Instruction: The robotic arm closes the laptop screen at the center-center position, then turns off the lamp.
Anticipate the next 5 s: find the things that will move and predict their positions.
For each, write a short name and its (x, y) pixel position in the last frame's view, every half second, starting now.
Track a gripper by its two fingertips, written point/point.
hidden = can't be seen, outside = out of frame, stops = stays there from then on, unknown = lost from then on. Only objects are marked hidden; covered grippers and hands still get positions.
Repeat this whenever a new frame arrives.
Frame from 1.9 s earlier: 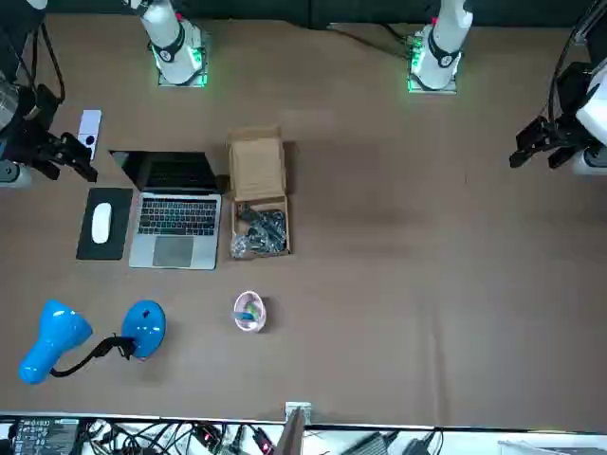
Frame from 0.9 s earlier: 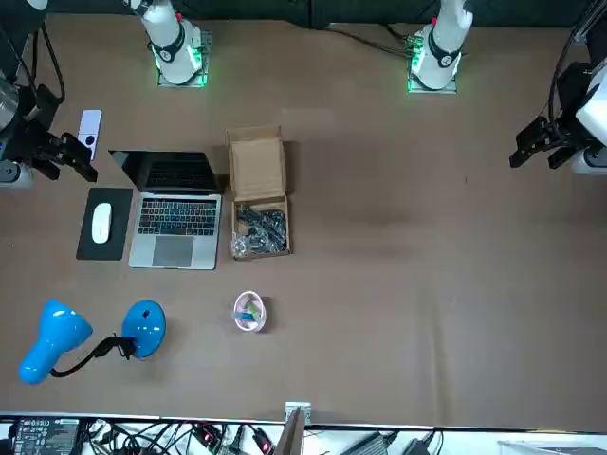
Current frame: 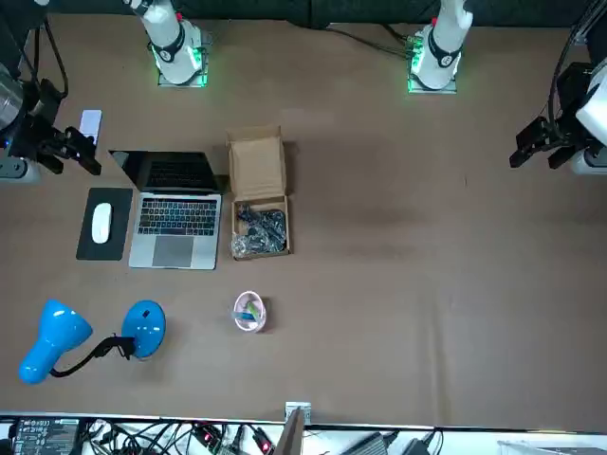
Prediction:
silver laptop: (172, 210) (172, 210) (172, 210) (172, 210) (172, 210) (172, 210) (172, 210) (172, 210) (171, 213) (171, 220) (171, 229)
left gripper: (99, 173)/(59, 173) (109, 141)/(70, 140) (128, 110)/(93, 109) (138, 99)/(111, 99) (139, 105)/(128, 105) (151, 126)/(145, 126) (158, 140)/(154, 140) (160, 147)/(156, 147) (160, 156)/(156, 156) (161, 173)/(156, 173) (161, 200)/(156, 200)

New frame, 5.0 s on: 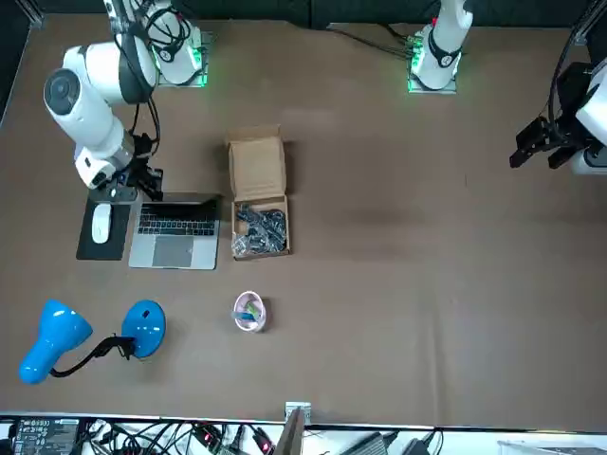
left gripper: (161, 200)/(156, 200) (166, 220)/(161, 220) (170, 239)/(165, 239) (170, 244)/(165, 244) (168, 246)/(164, 246) (164, 250)/(160, 250) (163, 256)/(158, 256) (171, 262)/(166, 262) (178, 270)/(173, 270) (176, 280)/(172, 280) (173, 291)/(170, 290)

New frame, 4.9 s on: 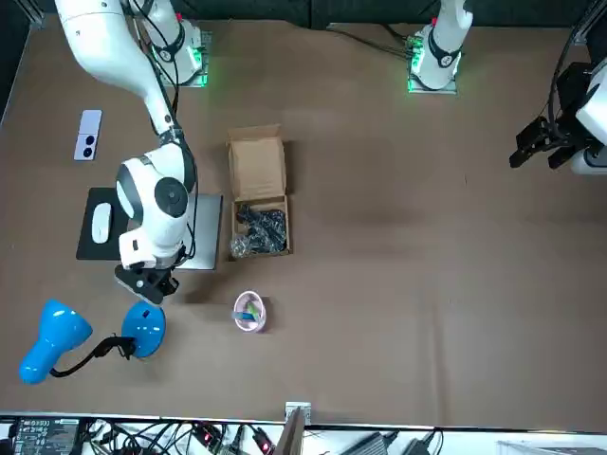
left gripper: (175, 289)/(171, 288) (169, 300)/(165, 299) (169, 303)/(165, 302) stops

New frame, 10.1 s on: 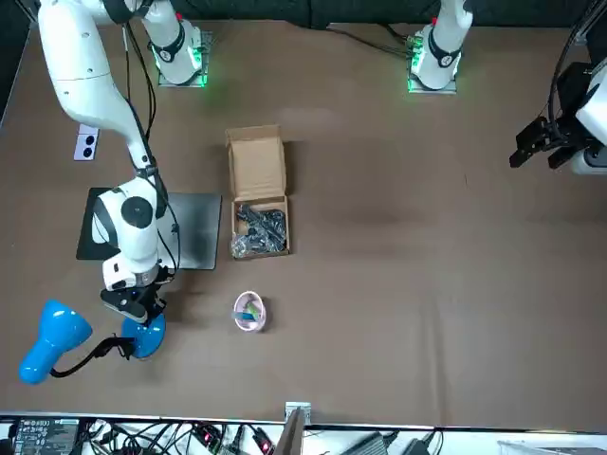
left gripper: (162, 310)/(158, 309) (162, 311)/(158, 310) (156, 315)/(152, 314) (153, 312)/(149, 311) (158, 296)/(154, 296) (156, 274)/(147, 277) (151, 250)/(131, 252) (143, 220)/(111, 220) (118, 188)/(82, 189) (100, 168)/(60, 169) (93, 165)/(54, 164)

